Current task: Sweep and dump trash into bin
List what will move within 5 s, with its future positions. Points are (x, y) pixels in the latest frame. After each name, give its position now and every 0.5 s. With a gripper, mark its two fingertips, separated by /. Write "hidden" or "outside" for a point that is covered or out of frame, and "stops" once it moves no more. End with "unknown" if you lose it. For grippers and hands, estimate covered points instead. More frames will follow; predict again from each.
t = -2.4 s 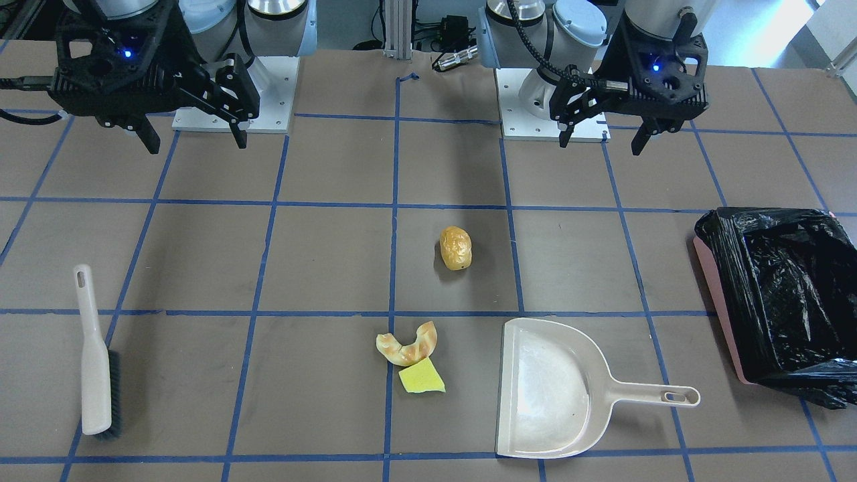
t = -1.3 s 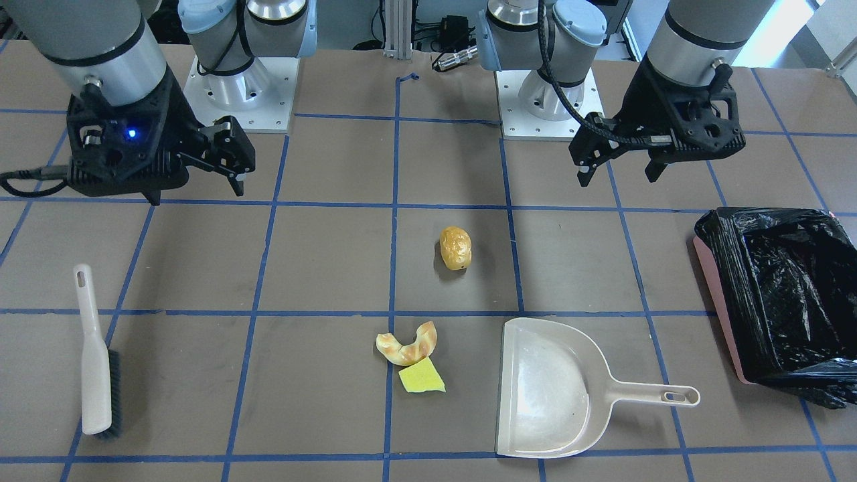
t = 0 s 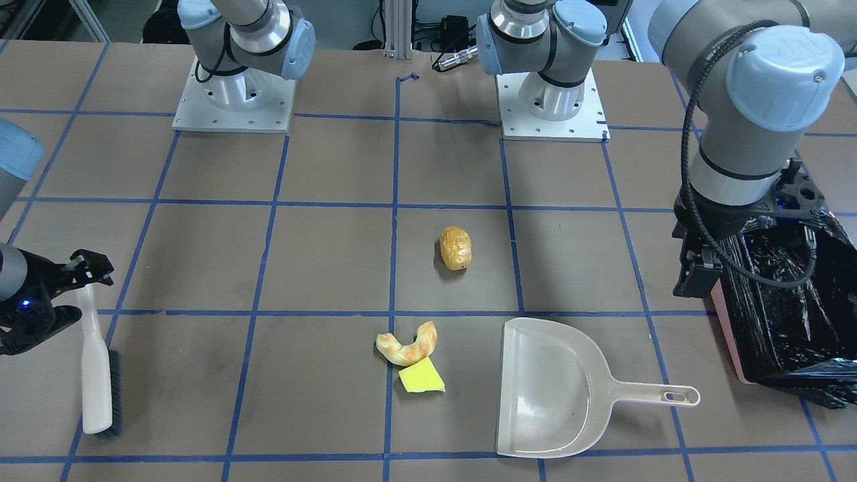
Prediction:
white hand brush: (96, 359) (96, 359) (96, 359) (96, 359) (96, 359) (98, 357) (100, 355) (128, 352) (213, 341) (287, 330) (362, 320)
beige dustpan: (565, 388) (565, 388) (565, 388) (565, 388) (565, 388) (567, 395) (568, 403) (563, 403) (536, 380) (523, 368) (509, 356)
robot's left gripper: (678, 240)/(680, 294) (677, 276)/(697, 330) (672, 326)/(696, 381) (662, 358)/(684, 413) (642, 367)/(663, 420) (637, 367)/(656, 417) (641, 382)/(649, 403) (640, 381)/(647, 401) (605, 364)/(605, 383) (589, 355)/(588, 373) (587, 359)/(586, 378)
robot's right gripper: (106, 282)/(53, 313) (116, 278)/(65, 305) (113, 281)/(65, 304) (98, 285)/(69, 298) (95, 284)/(70, 295) (93, 286)/(77, 292) (90, 284)/(73, 289) (124, 275)/(107, 278) (241, 254)/(224, 253) (337, 240)/(322, 236) (393, 244)/(379, 240)

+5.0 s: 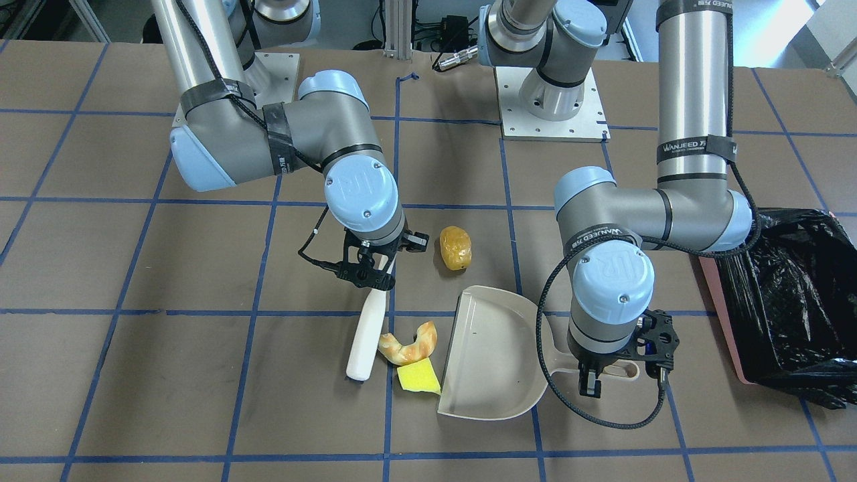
white hand brush: (370, 319) (445, 338) (450, 346) (438, 349) (416, 341) (445, 339) (465, 343) (438, 333) (378, 310) (348, 275) (348, 236)
beige dustpan: (508, 355) (508, 357) (508, 358) (508, 359) (508, 359) (508, 359) (508, 359) (512, 357) (521, 355) (552, 330) (590, 294)
curved bread piece: (407, 345) (423, 355) (438, 338) (449, 320) (452, 318) (467, 318) (472, 313) (472, 307) (471, 303) (498, 280) (536, 248)
yellow sponge piece: (419, 378) (490, 388) (499, 390) (499, 391) (499, 391) (499, 391) (499, 391) (504, 390) (511, 389) (541, 363) (580, 325)
robot's left gripper: (587, 359)/(586, 378) (588, 361)/(587, 379) (589, 361)/(588, 380) (589, 362)/(589, 381) (589, 362)/(588, 381) (589, 361)/(589, 380) (589, 362)/(588, 380) (587, 361)/(587, 380) (586, 357)/(586, 376) (635, 339)/(638, 357) (660, 291)/(662, 309)
robot's right gripper: (398, 245)/(384, 241) (460, 256)/(446, 255) (492, 263)/(478, 262) (454, 267)/(439, 266) (424, 253)/(410, 250) (453, 253)/(439, 250) (489, 261)/(474, 260) (456, 265)/(441, 263) (392, 242)/(377, 239) (377, 202)/(362, 198) (386, 164)/(373, 158)

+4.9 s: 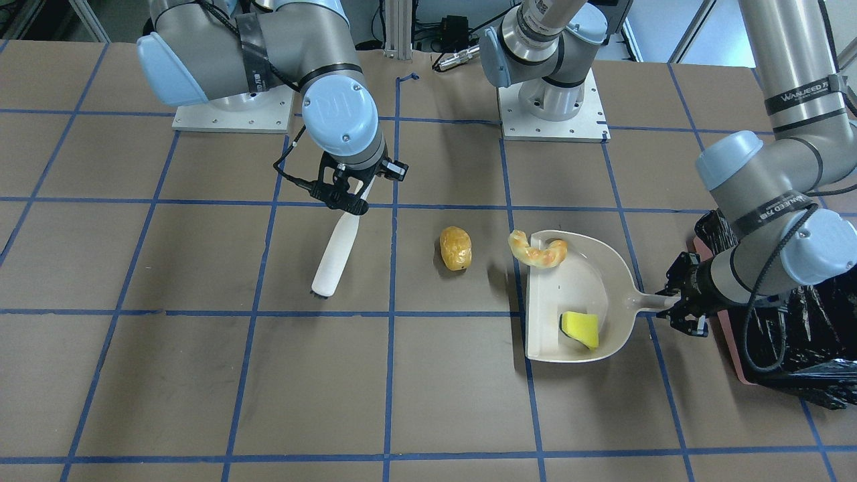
white hand brush: (341, 241) (376, 213) (399, 206) (414, 212) (430, 219) (451, 227) (472, 234) (492, 242) (381, 267) (268, 291) (155, 316)
beige dustpan: (591, 297) (587, 280) (575, 270) (558, 266) (542, 261) (543, 262) (543, 263) (544, 264) (586, 261) (630, 258) (673, 255)
golden-brown potato: (455, 248) (455, 248) (455, 248) (455, 248) (457, 249) (484, 263) (511, 276) (538, 290) (584, 290) (630, 289) (677, 288)
curved bread piece: (537, 250) (530, 239) (518, 233) (501, 232) (487, 231) (500, 234) (513, 237) (526, 241) (564, 236) (602, 231) (640, 225)
yellow sponge piece: (580, 328) (579, 310) (568, 299) (551, 292) (535, 286) (542, 279) (549, 271) (556, 264) (598, 261) (641, 258) (684, 255)
robot's left gripper: (659, 299)/(660, 317) (667, 269)/(669, 286) (637, 268)/(642, 283) (621, 267)/(625, 282) (605, 253)/(607, 267) (603, 254)/(605, 268) (606, 256)/(608, 271) (608, 257)/(610, 272) (612, 254)/(615, 269) (652, 251)/(657, 269) (743, 252)/(750, 269)
robot's right gripper: (381, 171)/(368, 165) (421, 145)/(410, 139) (437, 137)/(426, 131) (448, 152)/(437, 147) (464, 161)/(453, 157) (492, 177)/(480, 173) (522, 182)/(510, 180) (514, 184)/(501, 182) (467, 197)/(453, 194) (333, 216)/(318, 213) (190, 244)/(174, 242)

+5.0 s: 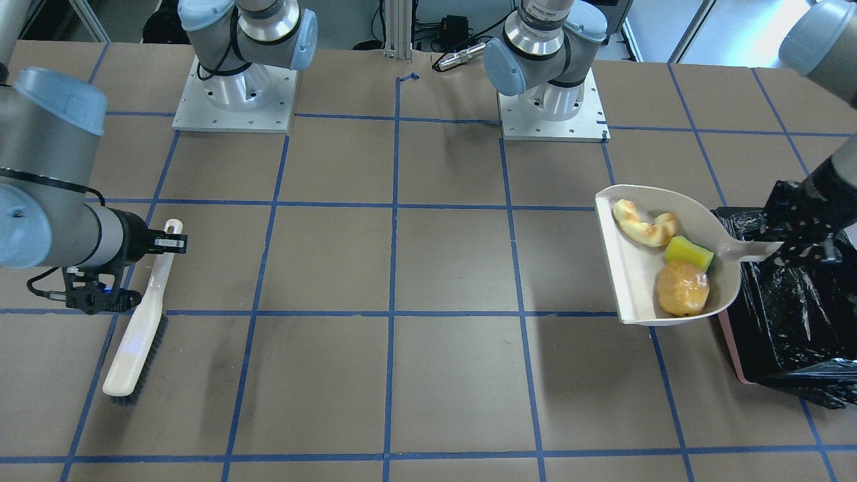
white hand brush: (143, 319) (97, 340) (96, 346) stops
beige dustpan: (678, 254) (783, 232) (837, 238) hidden hidden hidden hidden hidden hidden hidden hidden
golden-brown potato: (682, 288) (789, 260) (843, 266) (854, 265) (853, 261) (838, 256) (776, 251) (747, 249) stops
curved bread piece: (644, 225) (752, 205) (822, 213) hidden hidden hidden (785, 262) stops
yellow sponge piece: (688, 254) (798, 233) hidden hidden hidden (764, 253) (774, 275) (778, 285) stops
robot's left gripper: (757, 250)/(764, 268) outside outside outside outside outside outside outside outside outside outside
robot's right gripper: (183, 244)/(167, 243) (124, 262)/(109, 262) (123, 269)/(108, 270) (127, 272)/(113, 272) (130, 273)/(116, 273) (133, 283)/(94, 283) (97, 268)/(38, 267) (54, 199)/outside (142, 168)/(63, 164) (206, 165)/(131, 162) (213, 165)/(139, 163)

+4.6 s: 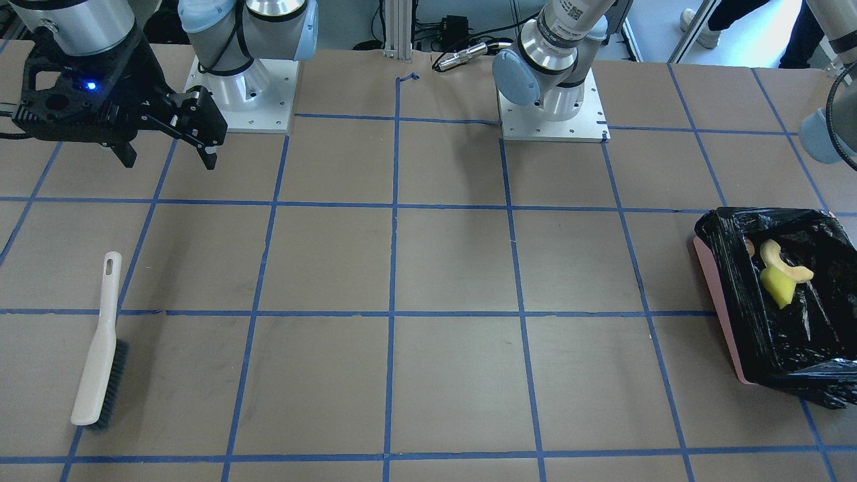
beige dustpan: hidden (853, 337) (841, 324) (821, 302) (764, 326) (687, 358) (609, 389) (581, 393) (565, 391) stops
robot's left gripper: outside outside outside outside outside (790, 352)/(798, 373) (698, 377)/(705, 398) (642, 385)/(650, 405) (640, 380)/(644, 399) (636, 381)/(640, 400) (633, 379)/(637, 398)

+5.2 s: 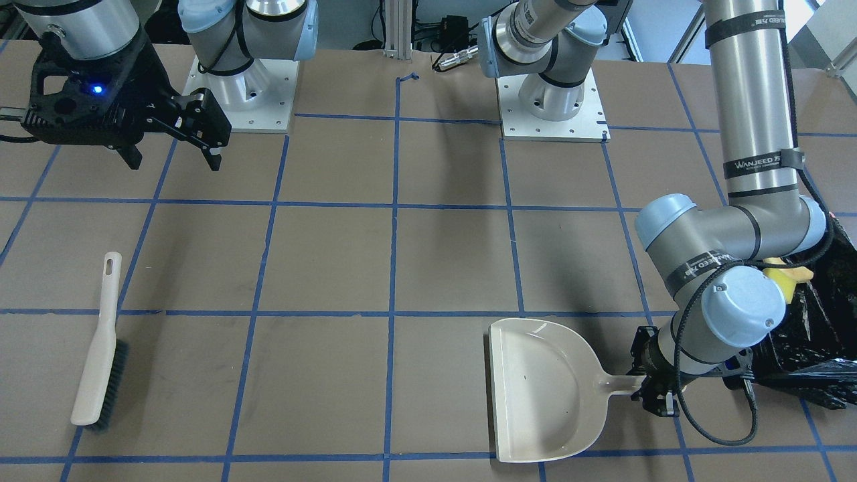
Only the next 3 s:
robot's left gripper: (632, 378)/(636, 397) (634, 377)/(638, 396) (636, 371)/(643, 400) (645, 357)/(646, 387) (690, 308)/(658, 340) (654, 254)/(605, 275) (640, 190)/(582, 199)

